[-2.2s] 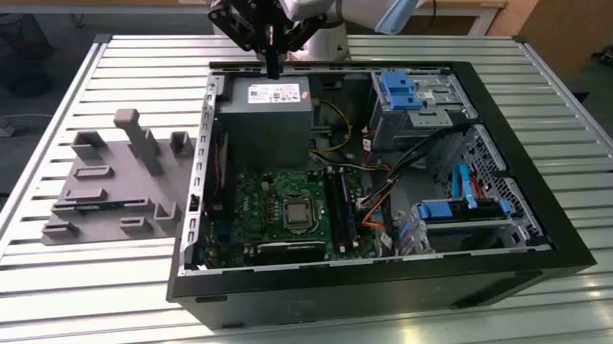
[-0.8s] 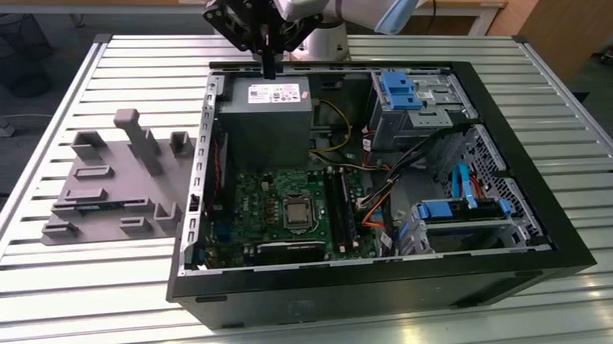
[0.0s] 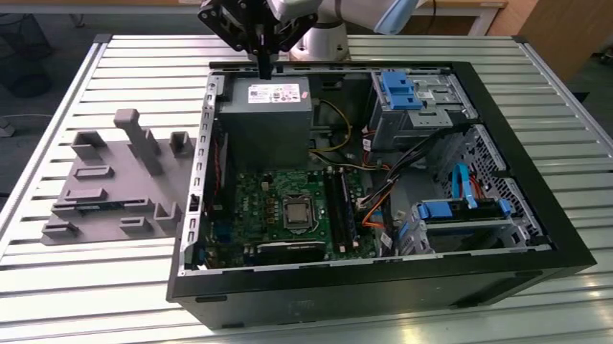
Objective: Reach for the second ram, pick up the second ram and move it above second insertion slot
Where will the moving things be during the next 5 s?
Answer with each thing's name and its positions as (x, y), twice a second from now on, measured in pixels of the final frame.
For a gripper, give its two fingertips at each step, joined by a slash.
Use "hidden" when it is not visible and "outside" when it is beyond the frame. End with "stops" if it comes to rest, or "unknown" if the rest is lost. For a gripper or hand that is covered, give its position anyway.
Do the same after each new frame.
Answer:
gripper: (271, 79)/(270, 79) (267, 79)/(267, 79) (263, 79)/(263, 79) (260, 79)/(260, 79) (258, 79)/(258, 79) (255, 79)/(255, 79) (252, 79)/(252, 79) (249, 79)/(249, 79) (246, 79)/(246, 79) (243, 79)/(242, 79) (240, 79)/(240, 79)

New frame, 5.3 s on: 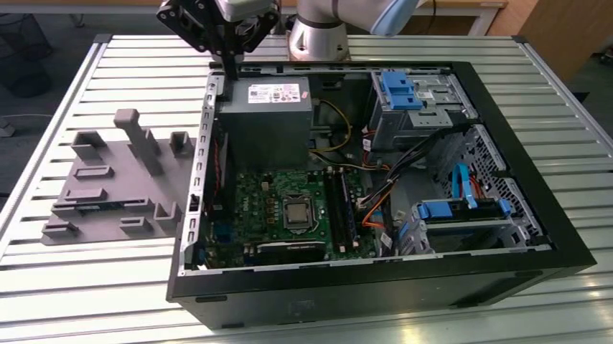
gripper: (238, 80)/(238, 79) (235, 80)/(235, 80) (232, 80)/(232, 80) (229, 80)/(229, 80) (225, 80)/(224, 80) (219, 80)/(218, 80) (213, 80)/(213, 80) (211, 82)/(210, 82) (207, 86)/(206, 86) (203, 86)/(203, 86) (202, 86)/(202, 86)

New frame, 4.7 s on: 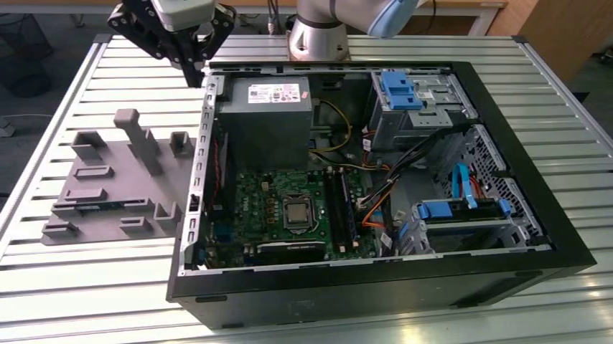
gripper: (202, 86)/(202, 86) (202, 86)/(201, 86) (199, 86)/(199, 86) (196, 86)/(196, 86) (193, 86)/(193, 86) (191, 87)/(191, 87) (190, 87)/(190, 87) (190, 87)/(190, 87) (187, 87)/(187, 87) (182, 88)/(181, 88) (177, 92)/(177, 92)

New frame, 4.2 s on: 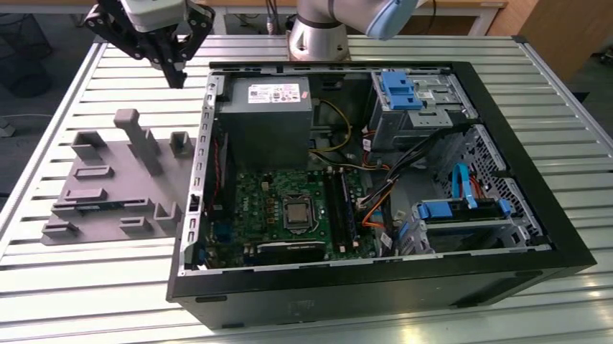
gripper: (185, 87)/(184, 87) (180, 90)/(179, 90) (175, 93)/(175, 93) (172, 93)/(171, 93) (171, 93)/(171, 93) (171, 93)/(170, 93) (163, 93)/(163, 93) (154, 94)/(154, 94) (151, 97)/(150, 97) stops

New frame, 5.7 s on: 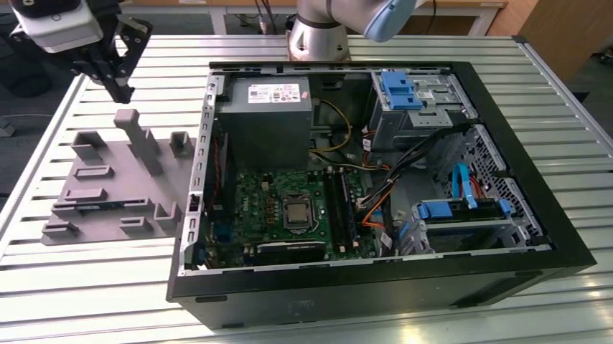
gripper: (132, 101)/(131, 101) (114, 103)/(114, 103) (97, 103)/(97, 103) (84, 104)/(84, 104) (74, 105)/(74, 105) (65, 109)/(64, 109) (51, 111)/(51, 111) (39, 112)/(38, 112) stops

